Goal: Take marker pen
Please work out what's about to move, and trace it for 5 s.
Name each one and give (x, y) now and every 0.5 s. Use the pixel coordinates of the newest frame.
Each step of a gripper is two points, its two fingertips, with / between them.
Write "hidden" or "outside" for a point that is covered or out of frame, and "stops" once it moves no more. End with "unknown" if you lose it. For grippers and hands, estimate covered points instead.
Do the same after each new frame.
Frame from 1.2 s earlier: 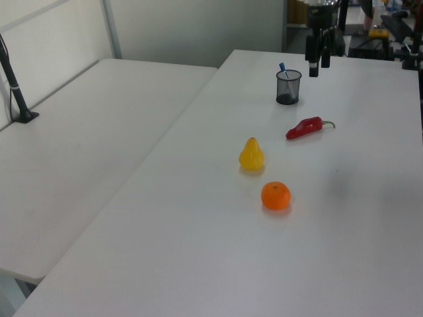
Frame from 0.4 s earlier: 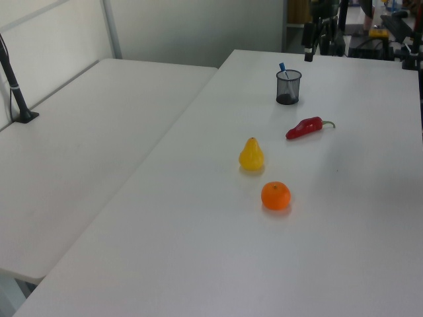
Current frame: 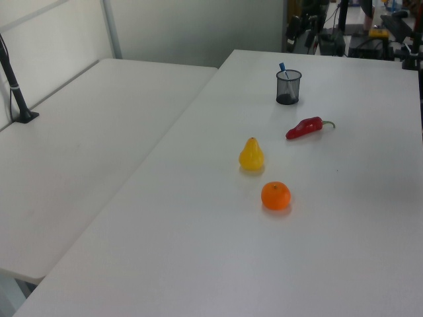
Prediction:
blue and white marker pen: (288, 82) (288, 82) (288, 82) (288, 82) (288, 82) (288, 82) (288, 82) (289, 81) (286, 74) (279, 62) (278, 49)
gripper: (306, 48)/(290, 53) (296, 42)/(278, 46) (293, 44)/(276, 47) (294, 49)/(278, 55) (293, 55)/(277, 63) (291, 61)/(277, 68) (284, 62)/(274, 67) (281, 65)/(278, 67) (279, 60)/(276, 61) (274, 41)/(270, 42) (276, 29)/(272, 29)

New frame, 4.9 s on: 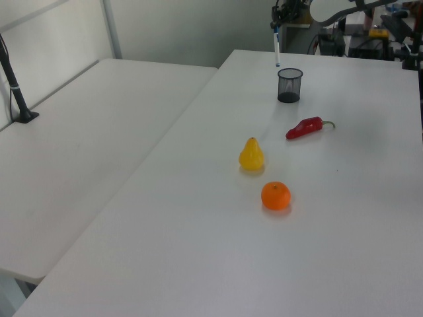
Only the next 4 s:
blue and white marker pen: (277, 46) (287, 64) (299, 88) (311, 111) (322, 141) (326, 170) (313, 189) stops
gripper: (275, 28)/(271, 28) (278, 46)/(275, 47) (281, 76)/(278, 77) (287, 104)/(285, 106) (294, 135)/(293, 138) (300, 171)/(299, 174) (291, 177)/(290, 181) (291, 172)/(287, 181) (294, 124)/(284, 139)

